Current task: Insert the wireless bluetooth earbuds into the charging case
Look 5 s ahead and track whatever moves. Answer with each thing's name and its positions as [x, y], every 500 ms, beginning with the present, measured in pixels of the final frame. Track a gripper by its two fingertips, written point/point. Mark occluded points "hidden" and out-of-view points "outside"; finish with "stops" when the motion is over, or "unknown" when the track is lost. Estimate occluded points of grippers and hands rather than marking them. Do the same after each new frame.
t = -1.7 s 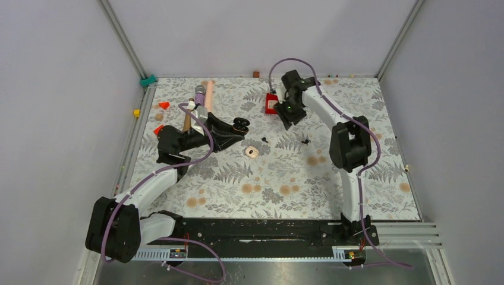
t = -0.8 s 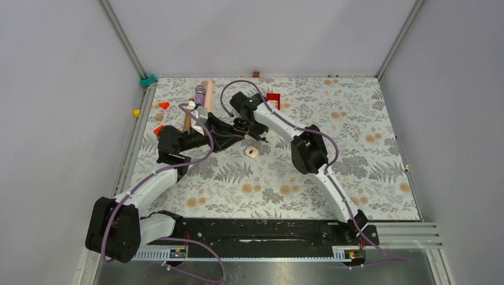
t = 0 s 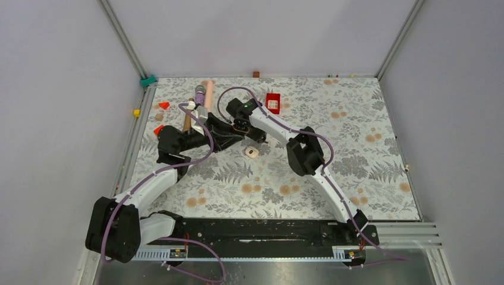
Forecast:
black charging case: [241, 126] [243, 131] [249, 137] [265, 152] [270, 161] [249, 142] [233, 135] [226, 143] stops
black earbud: [265, 141] hidden hidden [278, 181] [268, 192] [260, 190] [257, 187] stops
robot's left gripper: [243, 130]/[244, 135] [244, 132]/[244, 137] [250, 140]/[248, 146] [270, 161]/[267, 165] [272, 172]/[268, 176] [246, 141]/[244, 146] [230, 137]/[229, 143] [228, 147]/[227, 153] stops
robot's right gripper: [263, 141]/[265, 138] [270, 140]/[272, 137] [284, 124]/[287, 119] [281, 168]/[280, 160] [275, 177]/[272, 169] [282, 185]/[278, 170] [259, 173]/[262, 167] [258, 187]/[264, 183] [255, 187]/[260, 183] stops

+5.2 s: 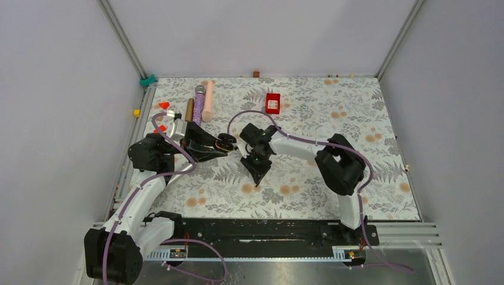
black charging case: [225, 142] [228, 126] hidden hidden hidden hidden hidden hidden hidden [248, 137] [247, 140]
robot's left gripper: [228, 145]/[228, 152] [231, 132]/[231, 138] [250, 136]/[251, 140] [253, 143]/[254, 147] [253, 144]/[254, 148] [253, 143]/[254, 147] [251, 142]/[252, 145] [251, 141]/[251, 144] [250, 142]/[250, 146] [249, 143]/[249, 147] [249, 145]/[249, 149]
robot's right gripper: [257, 182]/[258, 180] [270, 131]/[272, 128] [281, 121]/[283, 118] [262, 137]/[263, 134] [259, 136]/[261, 133] [257, 138]/[258, 135] [255, 138]/[256, 135] [253, 142]/[259, 130] [257, 143]/[265, 128] [265, 133]/[275, 119] [258, 139]/[267, 125]

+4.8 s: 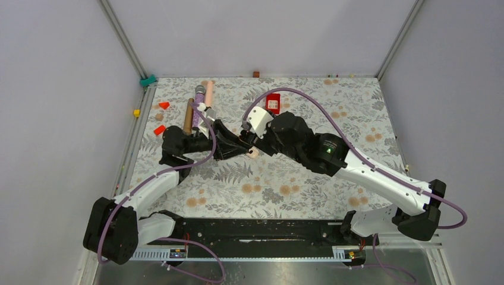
black charging case: [247, 139] [247, 142] [247, 149] [247, 153] [247, 155] [247, 155] [248, 155] [247, 155] [247, 159] stops
robot's left gripper: [249, 144]/[249, 149] [249, 146]/[249, 151] [249, 155]/[248, 160] [249, 160]/[247, 165] [249, 161]/[247, 166] [249, 161]/[247, 167] [250, 161]/[248, 167] [247, 161]/[245, 167] [247, 164]/[246, 169] stops
robot's right gripper: [259, 138]/[267, 125] [261, 140]/[269, 126] [258, 162]/[262, 145] [256, 162]/[259, 146] [255, 160]/[258, 144] [259, 157]/[262, 140] [284, 116]/[297, 103] [302, 120]/[311, 121] [304, 129]/[312, 129] [307, 137]/[315, 137] [303, 144]/[309, 143]

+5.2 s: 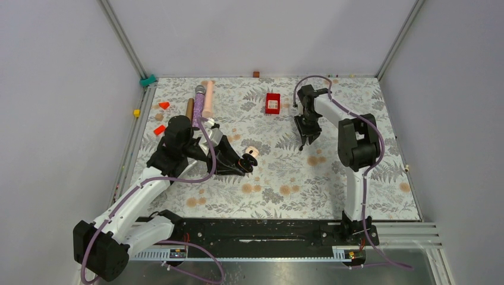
black earbud: [301, 147] [301, 147] [301, 147] [299, 149] [293, 153] [289, 156] [288, 157] [287, 157] [287, 157] [287, 157] hidden
robot's right gripper: [303, 144]/[309, 143] [305, 138]/[311, 135] [305, 145]/[310, 141] [305, 147]/[310, 142] [299, 153]/[305, 148] [290, 156]/[295, 150] [290, 150]/[293, 141] [285, 160]/[284, 150] [287, 162]/[286, 152] [287, 159]/[286, 155] [285, 154]/[285, 151]

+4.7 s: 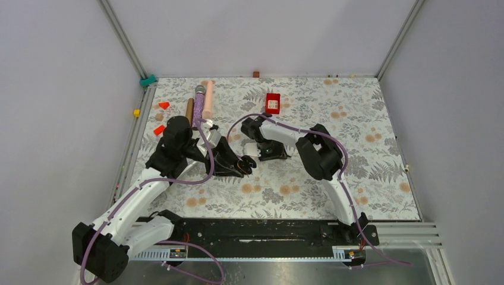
black charging case: [247, 164] [247, 164] [250, 158] [256, 145] [261, 125] [257, 118] [247, 108] [241, 104] [258, 116] [261, 119] [261, 120]
robot's left gripper: [247, 169]/[245, 175] [247, 169]/[245, 175] [250, 163]/[249, 168] [255, 151]/[255, 156] [264, 131]/[265, 134] [261, 129]/[262, 133] [247, 111]/[250, 115] [234, 103]/[239, 106] [260, 123]/[263, 126] [264, 124]/[267, 128] [266, 125]/[267, 128]
robot's right gripper: [287, 158]/[286, 155] [285, 135]/[285, 132] [300, 106]/[302, 103] [293, 108]/[296, 106] [283, 104]/[286, 103] [275, 107]/[277, 105] [275, 102]/[278, 100] [279, 101]/[283, 97] [274, 103]/[277, 100] [263, 109]/[266, 106] [260, 111]/[264, 108]

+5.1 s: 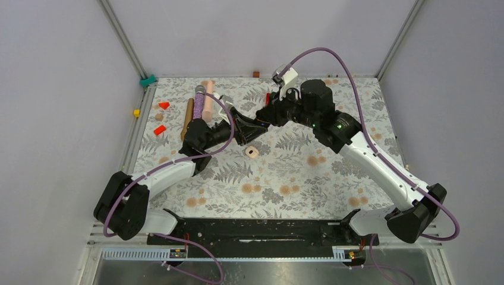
robot's right gripper: [260, 111]/[263, 108] [257, 112]/[261, 109] [257, 112]/[260, 109] [257, 115]/[260, 112] [258, 116]/[260, 114] [257, 118]/[260, 115] [256, 117]/[259, 115] [255, 120]/[260, 116] [255, 121]/[261, 116] [257, 122]/[264, 115] [266, 128]/[270, 115]

